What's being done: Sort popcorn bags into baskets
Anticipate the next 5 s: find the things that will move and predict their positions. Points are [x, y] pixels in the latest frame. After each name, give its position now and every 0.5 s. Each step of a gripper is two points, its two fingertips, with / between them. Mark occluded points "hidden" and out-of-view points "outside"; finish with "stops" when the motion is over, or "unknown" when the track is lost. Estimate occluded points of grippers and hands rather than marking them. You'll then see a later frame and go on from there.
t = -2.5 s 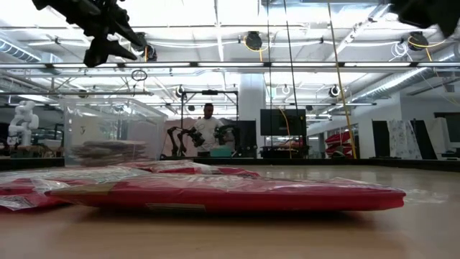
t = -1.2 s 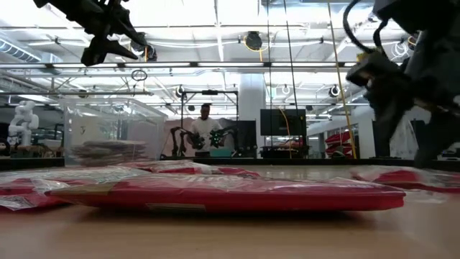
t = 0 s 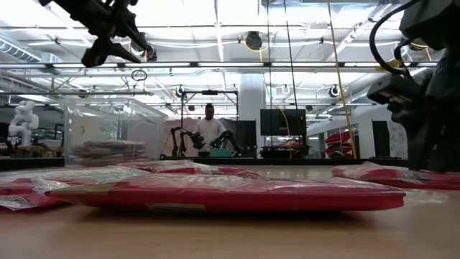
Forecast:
red popcorn bag: [400, 176] [342, 167] [328, 160] [322, 159] [321, 164] [321, 173] [317, 172] [315, 161] [308, 137] [277, 37] [258, 8]
robot's left gripper: [142, 62]/[149, 50] [192, 58]/[198, 42] [220, 90]/[228, 73] [262, 129]/[266, 122] [287, 168]/[287, 167] [282, 147]/[283, 147] [271, 171]/[272, 171] [272, 173]/[272, 173] [257, 132]/[259, 128] [225, 37]/[228, 26] outside
robot's right gripper: [417, 190]/[431, 195] [358, 162]/[358, 162] [342, 150]/[342, 150] [335, 145]/[335, 145] [336, 145]/[336, 145] [333, 141]/[340, 149] [343, 162]/[359, 173] [308, 156]/[325, 174] [299, 133]/[300, 134] [280, 31]/[280, 32] outside

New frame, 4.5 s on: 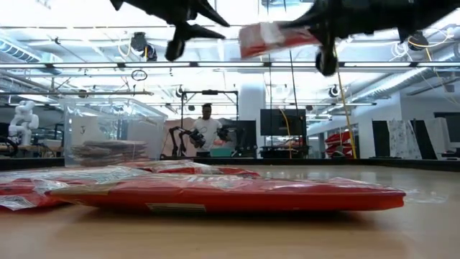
red popcorn bag: [277, 37] [258, 8] [240, 7] [235, 4] [236, 1] [234, 1] [216, 4] [184, 25] [158, 55] [134, 86] [121, 102]
robot's left gripper: [225, 37]/[228, 26] outside outside [191, 10]/outside [210, 5]/outside outside [202, 2]/outside [180, 26]/[180, 24] [156, 54]/[156, 53] [133, 81]/[134, 80] [122, 94]/[123, 93]
robot's right gripper: [280, 31]/[280, 32] outside outside outside outside outside outside [249, 21]/[254, 26] [264, 47]/[272, 56] [269, 62]/[277, 71] [269, 62]/[278, 72]

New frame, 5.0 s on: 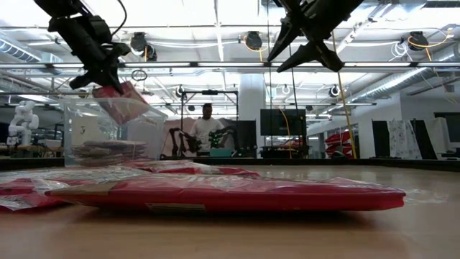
red popcorn bag: [121, 102] [116, 118] [117, 133] [119, 142] stops
red popcorn bag: [230, 194] [230, 194] [230, 194] [230, 194] [230, 194] [230, 194] [230, 194] [230, 194] [230, 194] [231, 193] [251, 192]
robot's left gripper: [122, 94]/[123, 93] [118, 108]/[120, 107] [112, 117]/[117, 115] [111, 111]/[124, 107] [136, 90]/[144, 83] [148, 55]/[152, 46] [132, 31]/[136, 17] [152, 40]/[155, 20] [174, 64]/[176, 36] [157, 171]/[158, 154] [185, 176]/[185, 165]
robot's right gripper: [269, 62]/[278, 72] [270, 63]/[278, 72] [269, 63]/[278, 72] [269, 62]/[278, 71] [269, 62]/[278, 72] [273, 59]/[282, 70] [287, 38]/[294, 54] [308, 34]/[316, 52] [342, 65]/[363, 104] [312, 130]/[349, 179] [321, 97]/[358, 150]

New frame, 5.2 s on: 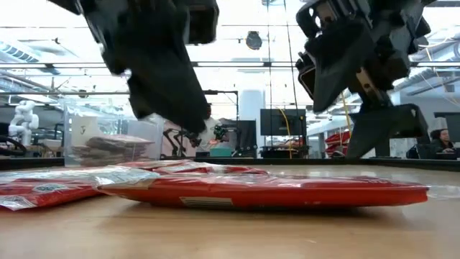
red popcorn bag: [264, 191] [264, 191] [285, 189] [305, 186] [298, 89] [235, 17] [238, 1] [242, 1] [243, 1] [244, 1] [203, 15]
robot's left gripper: [199, 130]/[201, 114] [179, 158]/[174, 144] [214, 190]/[214, 183] [233, 180]/[237, 171] [206, 42]/[213, 18] outside outside [196, 11]/outside [224, 9]/outside outside [202, 3]/[202, 1]
robot's right gripper: [319, 112]/[350, 155] [275, 123]/[300, 164] [314, 131]/[333, 184] [311, 167]/[314, 173] [298, 93]/[298, 93] [262, 1]/[262, 1] outside outside outside outside [267, 3]/[271, 20]

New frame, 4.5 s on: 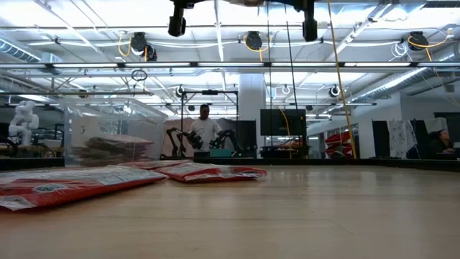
red popcorn bag: [244, 1] [203, 15] [165, 50] [147, 73] [126, 89] [119, 109] [117, 124] [123, 131] [128, 137] stops
robot's left gripper: outside [202, 3]/[202, 1] [162, 44]/[163, 42] [142, 65]/[143, 63] [122, 81]/[124, 80] [123, 102]/[124, 101] [109, 112]/[114, 111] [106, 111]/[116, 109] [132, 79]/[137, 74] [137, 50]/[141, 42] [147, 63]/[151, 54]
robot's right gripper: outside [267, 3]/[271, 20] [272, 17]/[277, 33] [270, 25]/[276, 39] [270, 31]/[276, 44] [270, 31]/[276, 45] [270, 31]/[276, 45] [270, 32]/[276, 45] [279, 52]/[287, 64] [296, 63]/[305, 76] [288, 41]/[296, 58]

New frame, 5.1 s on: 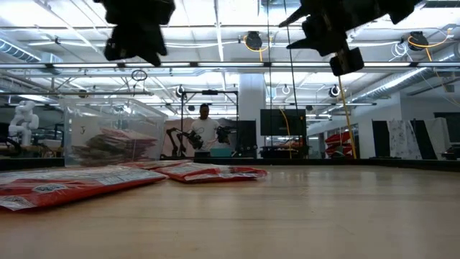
red popcorn bag: [211, 173] [211, 173] [211, 173] [213, 172] [233, 168] [233, 160] [252, 88] [265, 27] [257, 1] hidden hidden
robot's left gripper: [159, 65]/[164, 55] [169, 105]/[181, 92] [168, 122]/[174, 116] [166, 170]/[171, 169] [191, 175]/[197, 174] [187, 157]/[193, 151] [185, 70]/[192, 58] [192, 11]/outside outside outside outside
robot's right gripper: [281, 29]/[288, 47] [252, 73]/[262, 91] [224, 111]/[244, 141] [231, 149]/[255, 176] [233, 152]/[256, 178] [240, 154]/[242, 156] [262, 94]/[263, 95] [280, 2]/[279, 3] outside outside outside

